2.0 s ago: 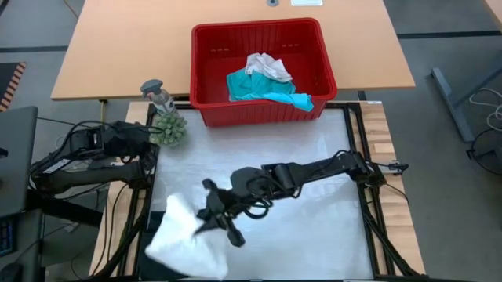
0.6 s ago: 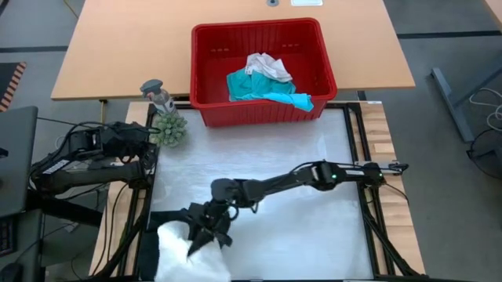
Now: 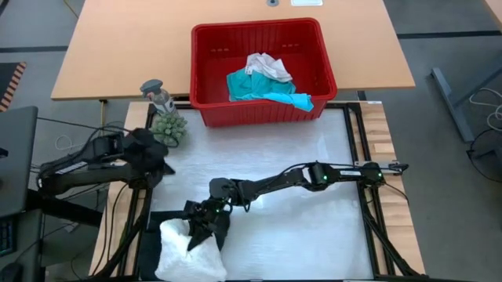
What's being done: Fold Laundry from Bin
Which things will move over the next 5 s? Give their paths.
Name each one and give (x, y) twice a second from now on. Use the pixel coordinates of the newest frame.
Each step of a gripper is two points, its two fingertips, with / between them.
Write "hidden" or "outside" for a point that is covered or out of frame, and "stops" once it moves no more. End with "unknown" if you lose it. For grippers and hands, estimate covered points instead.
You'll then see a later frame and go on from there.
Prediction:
folded white towel: (189, 254) (188, 249) (186, 243) (183, 237) (180, 228) (177, 219) (170, 217) (161, 219) (156, 220) stops
robot's left gripper: (175, 173)/(175, 173) (173, 182)/(169, 190) (178, 191)/(170, 198) (174, 182)/(163, 187) (173, 189)/(163, 194) (169, 193)/(158, 197) (169, 193)/(161, 197) (154, 199)/(154, 199) (149, 205)/(149, 205) stops
robot's right gripper: (188, 249)/(186, 248) (183, 235)/(182, 234) (182, 231)/(181, 230) (180, 223)/(179, 222) (179, 216)/(178, 216) (175, 199)/(174, 198) (172, 189)/(171, 188) (174, 195)/(174, 192) (185, 191)/(185, 186) (178, 195)/(176, 186) (175, 205)/(172, 190)

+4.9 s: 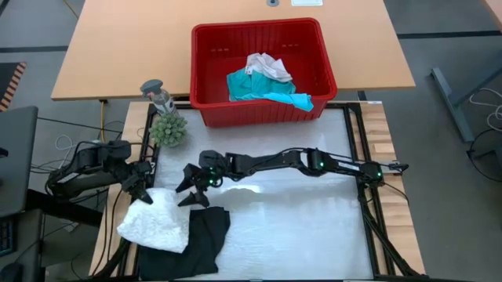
folded white towel: (156, 220) (156, 220) (157, 219) (164, 214) (170, 219) (156, 235) (149, 240) (161, 244) (170, 246) (173, 245) (177, 244)
robot's left gripper: (150, 204)/(150, 204) (152, 203)/(152, 203) (153, 202)/(153, 202) (160, 190)/(160, 189) (163, 192)/(163, 192) (139, 208)/(140, 207) (130, 213)/(130, 214) (156, 229)/(157, 230) (182, 221)/(182, 221) (186, 218)/(187, 220) (179, 216)/(178, 219)
robot's right gripper: (178, 204)/(175, 191) (173, 203)/(172, 189) (177, 216)/(176, 206) (176, 210)/(176, 209) (194, 233)/(194, 232) (181, 246)/(181, 245) (172, 260)/(172, 259) (190, 277)/(190, 276) (202, 270)/(202, 269) (200, 271)/(202, 267) (208, 263)/(214, 253)

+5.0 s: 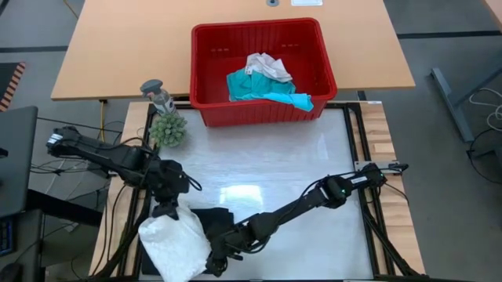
folded white towel: (177, 244) (178, 244) (180, 243) (182, 241) (184, 240) (185, 239) (185, 239) (185, 238) (184, 235) stops
robot's left gripper: (179, 216)/(178, 219) (169, 203)/(168, 208) (174, 212)/(172, 218) (175, 225)/(175, 230) (177, 229)/(177, 229) (179, 209)/(179, 209) (174, 203)/(174, 203) (179, 202)/(179, 202) (183, 201)/(183, 201) (184, 205)/(184, 205) (196, 204)/(196, 204)
robot's right gripper: (208, 263)/(214, 253) (207, 254)/(213, 244) (178, 236)/(181, 226) (178, 236)/(179, 232) (193, 236)/(194, 235) (193, 229)/(193, 229) (185, 233)/(185, 233) (180, 255)/(180, 255) (185, 248)/(185, 248) (183, 213)/(183, 213) (222, 153)/(223, 152)

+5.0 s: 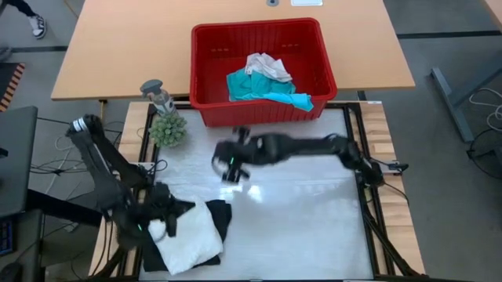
turquoise shorts: (264, 89) (265, 89) (265, 89) (265, 89) (266, 89) (266, 88) (266, 88) (265, 88) (265, 89) (258, 105) (248, 125)
crumpled pale cloth: (267, 67) (267, 67) (267, 67) (267, 67) (267, 67) (267, 67) (267, 67) (267, 67) (267, 67) (268, 75) (270, 84)
robot's left gripper: (196, 204)/(196, 204) (181, 160)/(181, 165) (181, 135)/(185, 146) (190, 128)/(196, 138) (192, 127)/(198, 136) (197, 118)/(204, 127) (238, 91)/(244, 103) (266, 85)/(268, 99) (274, 88)/(275, 97) (266, 58)/(266, 58) (244, 52)/(244, 52)
robot's right gripper: (222, 153)/(223, 152) (266, 104)/(270, 93) (283, 96)/(288, 83) (289, 97)/(294, 84) (286, 102)/(290, 89) (289, 98)/(291, 91) (287, 97)/(287, 97) (283, 92)/(283, 92) (282, 89)/(282, 88) (296, 71)/(299, 64) (319, 42)/(330, 31)

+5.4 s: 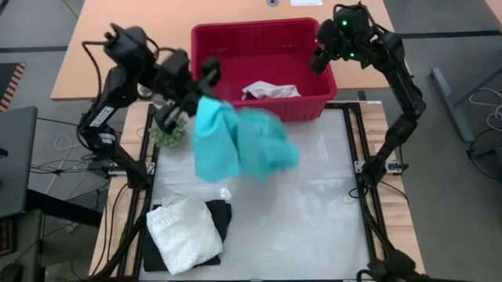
turquoise shorts: (241, 142) (255, 155) (269, 168) (278, 178) (279, 183) (279, 189) (279, 189) (279, 189) (280, 190) (280, 190) (284, 192)
robot's left gripper: (224, 111)/(224, 111) (254, 92)/(254, 92) (279, 140)/(279, 142) (283, 166)/(281, 176) (282, 162)/(277, 178) (259, 159)/(250, 176) (214, 123)/(212, 146) (197, 116)/(198, 139) (201, 121)/(202, 143) (201, 121)/(202, 143) (211, 123)/(213, 145)
robot's right gripper: (310, 49)/(319, 38) (311, 59)/(319, 49) (315, 77)/(322, 67) (303, 93)/(307, 82) (298, 99)/(302, 88) (293, 113)/(296, 103) (254, 138)/(253, 126) (251, 169)/(247, 159) (254, 166)/(250, 156) (265, 170)/(262, 165) (269, 162)/(268, 161)

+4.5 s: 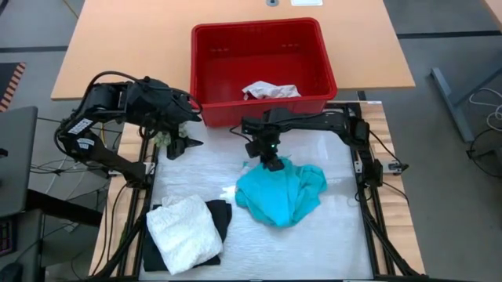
turquoise shorts: (280, 190) (284, 192) (289, 194) (291, 202) (294, 210) (296, 219) (296, 219) (296, 219) (284, 209) (257, 148) (241, 134)
robot's left gripper: (201, 121)/(202, 143) (211, 123)/(213, 145) (234, 147)/(231, 165) (265, 159)/(259, 174) (277, 176)/(268, 188) (269, 162)/(262, 174) (270, 176)/(263, 189) (268, 183)/(266, 188) (260, 166)/(260, 166) (234, 90)/(234, 90) (198, 62)/(198, 62)
robot's right gripper: (265, 170)/(262, 165) (269, 162)/(268, 161) (287, 171)/(287, 171) (293, 204)/(293, 204) (299, 217)/(298, 217) (299, 218)/(299, 218) (299, 218)/(299, 217) (297, 215)/(297, 215) (293, 208)/(293, 207) (282, 173)/(282, 173) (289, 178)/(289, 178)

